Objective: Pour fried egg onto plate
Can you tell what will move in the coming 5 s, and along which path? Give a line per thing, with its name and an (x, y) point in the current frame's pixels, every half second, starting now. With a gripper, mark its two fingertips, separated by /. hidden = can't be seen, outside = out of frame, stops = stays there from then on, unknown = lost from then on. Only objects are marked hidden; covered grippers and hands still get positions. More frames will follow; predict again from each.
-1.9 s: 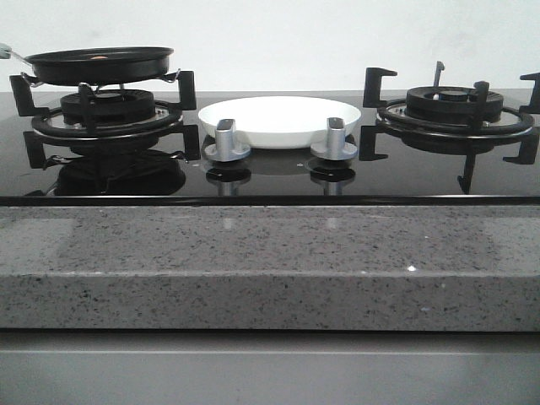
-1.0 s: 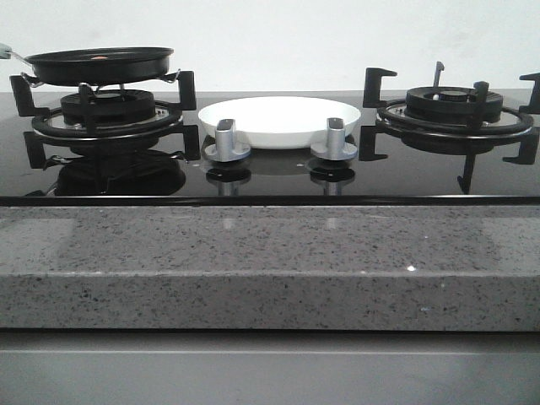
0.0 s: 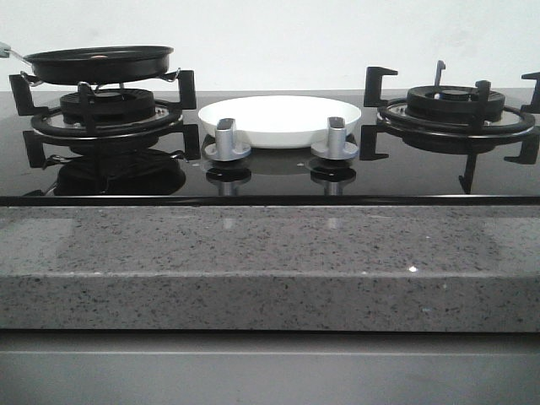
white plate: (279, 121) (279, 121) (279, 121) (279, 121) (279, 121) (279, 121) (278, 121) (277, 121) (283, 76) (282, 57) (276, 81)
robot's right gripper: outside outside outside outside outside (357, 46)/(382, 49) (342, 103)/(365, 104) (348, 109)/(351, 110) (359, 64)/(361, 64) (358, 17)/(360, 18) (374, 71)/(377, 71)

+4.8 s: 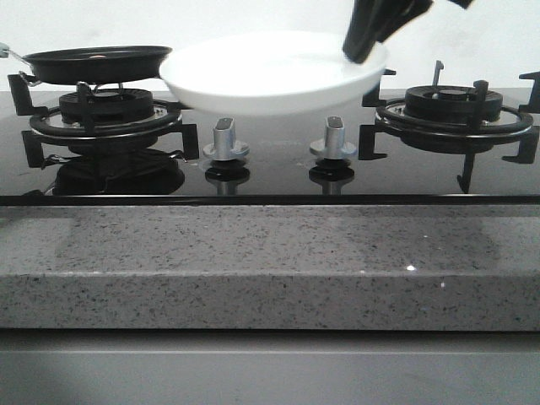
white plate: (273, 73) (280, 92) (283, 100) stops
black frying pan: (97, 65) (97, 65) (97, 65) (97, 65) (97, 65) (97, 65) (97, 65) (91, 50) (118, 14) (163, 0) (202, 0)
robot's right gripper: (362, 48)/(365, 49) (374, 73)/(377, 74) stops

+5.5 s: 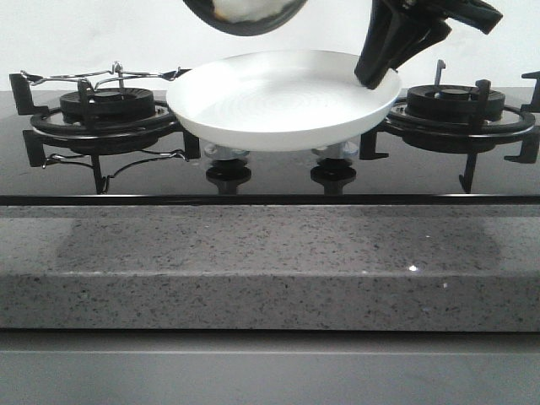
black frying pan: (240, 0) (231, 0) (221, 0) hidden (104, 56) (101, 63) stops
fried egg: (249, 0) (274, 44) (300, 89) stops

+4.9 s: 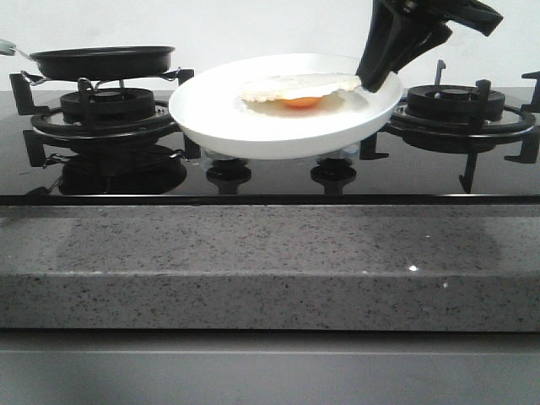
white plate: (285, 106) (285, 106) (285, 97) (284, 81) (276, 100) (275, 119) stops
fried egg: (300, 89) (300, 89) (300, 82) (297, 70) (288, 92) (288, 111) (287, 117) stops
robot's right gripper: (374, 74)/(377, 75) (374, 74)/(377, 75) (374, 74)/(377, 75) (374, 56)/(377, 57) (349, 88)/(351, 89) (349, 102)/(356, 104) (356, 73)/(369, 75) (373, 62)/(373, 62) outside outside outside

